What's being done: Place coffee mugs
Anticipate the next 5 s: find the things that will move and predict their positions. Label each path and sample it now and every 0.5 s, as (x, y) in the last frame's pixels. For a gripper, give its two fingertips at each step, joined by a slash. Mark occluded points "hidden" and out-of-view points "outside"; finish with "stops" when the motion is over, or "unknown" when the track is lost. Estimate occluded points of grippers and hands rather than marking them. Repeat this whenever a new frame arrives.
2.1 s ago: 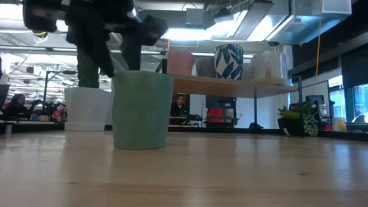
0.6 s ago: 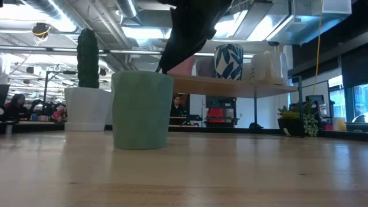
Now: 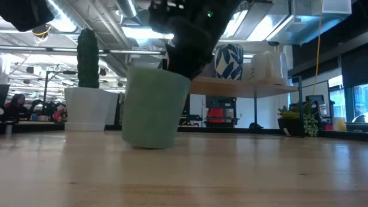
green faceted mug: (154, 108) (164, 108) (186, 46) (196, 37) (193, 46) (191, 52) (189, 54) (189, 54) (189, 55) stops
robot's left gripper: (32, 26)/outside (51, 32)/outside (62, 34)/outside (69, 36)/(53, 5) (80, 40)/(70, 14) (82, 43)/(73, 18) (81, 44)/(72, 20) (81, 44)/(72, 20) (83, 44)/(75, 22) (82, 45)/(74, 24) (83, 46)/(76, 25)
robot's right gripper: (164, 98)/(168, 97) (164, 90)/(164, 90) (182, 15)/(182, 15) (195, 30)/(195, 30) (191, 39)/(191, 39) (188, 45)/(188, 45) (188, 46)/(188, 47) (187, 41)/(187, 42) (192, 22)/(191, 22) (199, 45)/(199, 45) (195, 46)/(195, 46)

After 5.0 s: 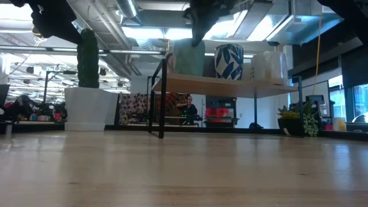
robot's left gripper: (83, 46)/(76, 25) (91, 39)/(87, 16) outside outside outside (74, 7)/outside (77, 22)/outside stops
robot's right gripper: (195, 46)/(195, 46) outside outside (305, 1)/(305, 1) outside (323, 5)/(323, 5) (317, 32)/(317, 32) stops

